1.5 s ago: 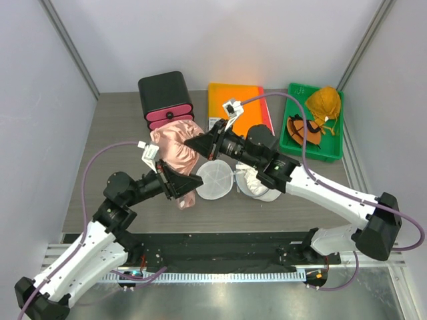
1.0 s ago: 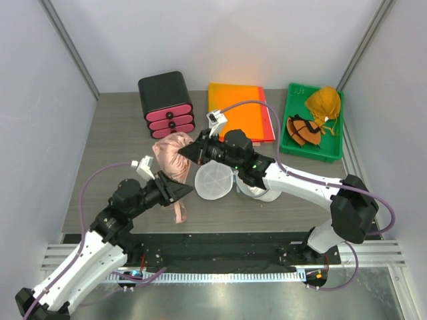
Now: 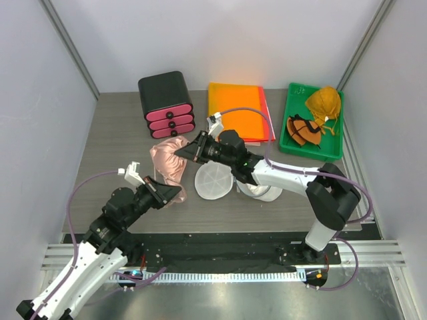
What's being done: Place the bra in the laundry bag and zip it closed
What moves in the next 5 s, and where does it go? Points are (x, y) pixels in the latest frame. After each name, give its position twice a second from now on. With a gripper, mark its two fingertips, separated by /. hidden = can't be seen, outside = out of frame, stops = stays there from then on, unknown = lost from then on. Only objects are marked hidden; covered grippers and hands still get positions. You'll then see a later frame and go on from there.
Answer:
pink satin bra: (169, 164) (171, 174) (172, 184) (174, 194) (174, 195) (172, 193) (172, 193) (172, 193) (172, 194) (173, 197) (173, 198)
robot's left gripper: (180, 187)/(180, 187) (177, 190)/(178, 190) (177, 192)/(181, 189) (175, 182)/(183, 179) (182, 178)/(191, 174) (187, 168)/(203, 159) (173, 187)/(193, 178) (180, 171)/(201, 170) (175, 160)/(199, 164) (187, 176)/(208, 184) (165, 177)/(188, 175)
robot's right gripper: (176, 153)/(177, 153) (178, 174)/(179, 174) (178, 183)/(179, 183) (179, 188)/(180, 188) (178, 187)/(180, 187) (177, 188)/(178, 188) (176, 188)/(178, 188) stops

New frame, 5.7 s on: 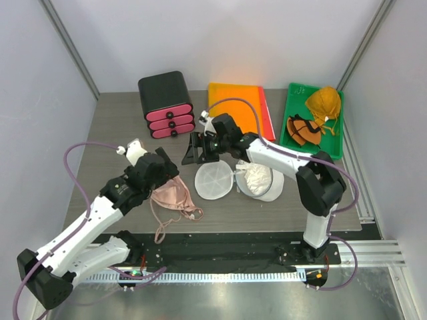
pink satin bra: (173, 197) (173, 197) (175, 197) (174, 194) (169, 184) (162, 180) (157, 189) (157, 189) (157, 191) (163, 188) (199, 162)
robot's left gripper: (153, 178)/(174, 165) (148, 197)/(165, 181) (150, 204)/(164, 188) (159, 194)/(164, 187) (159, 180)/(159, 179) (149, 170)/(150, 169) (143, 176)/(144, 175) (143, 177)/(143, 176) (144, 176)/(145, 175) (144, 177)/(156, 166) (161, 175)/(174, 168)
robot's right gripper: (182, 164)/(196, 163) (195, 217)/(207, 209) (189, 192)/(200, 187) (189, 192)/(200, 188) (187, 195)/(199, 191) (175, 194)/(189, 177) (151, 192)/(164, 172) (148, 190)/(162, 170) (143, 191)/(157, 174) (154, 178)/(154, 178) (190, 158)/(190, 157)

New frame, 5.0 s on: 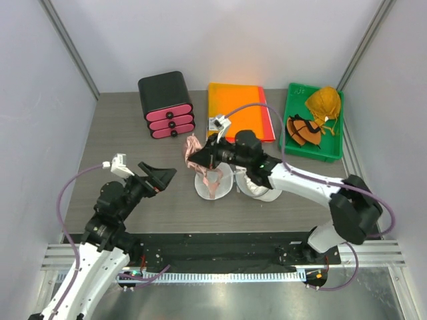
pink satin bra: (200, 161) (208, 151) (208, 157) (205, 186) (208, 210) (200, 207) (185, 198) (185, 204) (183, 204) (181, 200) (176, 198)
robot's left gripper: (161, 175)/(174, 168) (189, 159)/(198, 166) (194, 167)/(204, 177) (186, 168)/(196, 181) (196, 188)/(200, 205) (197, 193)/(197, 194) (188, 188)/(188, 188) (188, 197)/(188, 197) (186, 198)/(186, 198) (182, 191)/(182, 192) (177, 186)/(177, 186)
robot's right gripper: (190, 158)/(190, 157) (197, 150)/(197, 150) (198, 142)/(198, 142) (203, 191)/(203, 191) (206, 216)/(205, 215) (201, 216)/(196, 206) (209, 205)/(217, 191) (206, 203)/(211, 185) (200, 212)/(200, 199) (202, 208)/(202, 208) (186, 204)/(186, 204)

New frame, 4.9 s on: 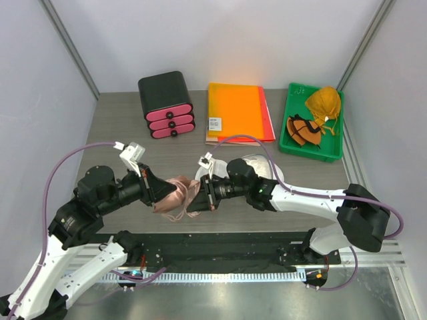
pink satin bra: (176, 195) (174, 205) (175, 204) (174, 198) (174, 193) (175, 192) (171, 191) (170, 188) (179, 180) (207, 171) (245, 170)
robot's left gripper: (177, 185)/(177, 185) (181, 195)/(182, 195) (184, 197)/(184, 197) (181, 196)/(187, 195) (177, 199)/(190, 200) (178, 197)/(195, 199) (182, 193)/(184, 194) (176, 191)/(176, 191) (179, 186)/(180, 186) (208, 179)/(209, 180) (243, 183)/(243, 184)
robot's right gripper: (188, 208)/(188, 208) (186, 203)/(187, 203) (187, 203)/(188, 203) (185, 198)/(186, 199) (183, 192)/(183, 193) (183, 192)/(183, 193) (183, 191)/(183, 192) (181, 189)/(188, 202) (213, 174)/(229, 180) (263, 167)/(282, 168) (268, 175)/(276, 175)

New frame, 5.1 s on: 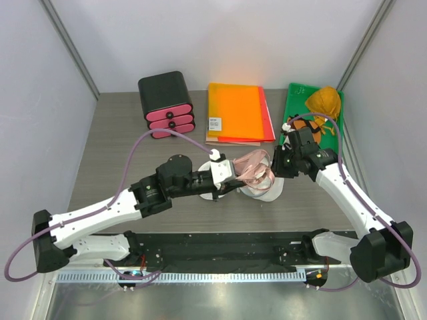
pink satin bra: (252, 170) (260, 172) (260, 173) (255, 176) (255, 174) (254, 174) (252, 176) (252, 176) (252, 176) (251, 177) (232, 177)
white mesh laundry bag: (240, 179) (240, 179) (240, 179) (241, 178) (244, 177) (245, 177) (245, 177) (245, 177) (244, 177) (242, 176) (229, 173)
robot's left gripper: (246, 181)/(247, 182) (256, 183)/(256, 184) (259, 182)/(259, 183) (254, 186)/(254, 186) (266, 186)/(266, 187) (254, 172)/(259, 193) (239, 173)/(247, 198) (206, 179)/(225, 177) (191, 192)/(203, 178) (200, 174)/(200, 174) (193, 162)/(193, 162)
robot's right gripper: (269, 174)/(274, 175) (270, 174)/(270, 174) (270, 175)/(270, 175) (268, 176)/(269, 176) (267, 176)/(267, 176) (267, 176)/(268, 176) (267, 177)/(267, 177) (267, 175)/(268, 175) (268, 175)/(268, 175) (266, 178)/(267, 178) (248, 181)/(262, 181)

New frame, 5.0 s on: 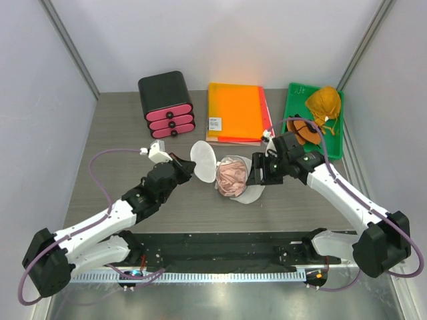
white mesh laundry bag: (229, 173) (226, 176) (226, 174) (224, 169) (222, 170) (221, 172) (220, 173) (221, 173) (221, 170) (222, 173) (224, 183)
robot's left gripper: (193, 162)/(193, 162) (190, 168)/(190, 168) (193, 166)/(193, 165) (196, 164)/(196, 164) (196, 164)/(196, 164) (195, 166)/(195, 166) (194, 169)/(194, 169) (194, 154)/(194, 154) (187, 152)/(187, 152) (188, 156)/(188, 155) (201, 164)/(202, 164)
robot's right gripper: (248, 183)/(261, 183) (232, 165)/(235, 165) (231, 184)/(231, 184) (229, 172)/(229, 172) (232, 160)/(247, 158) (240, 178)/(251, 178) (241, 177)/(244, 177) (242, 164)/(242, 164) (252, 173)/(252, 173) (252, 173)/(252, 173) (248, 180)/(257, 180)

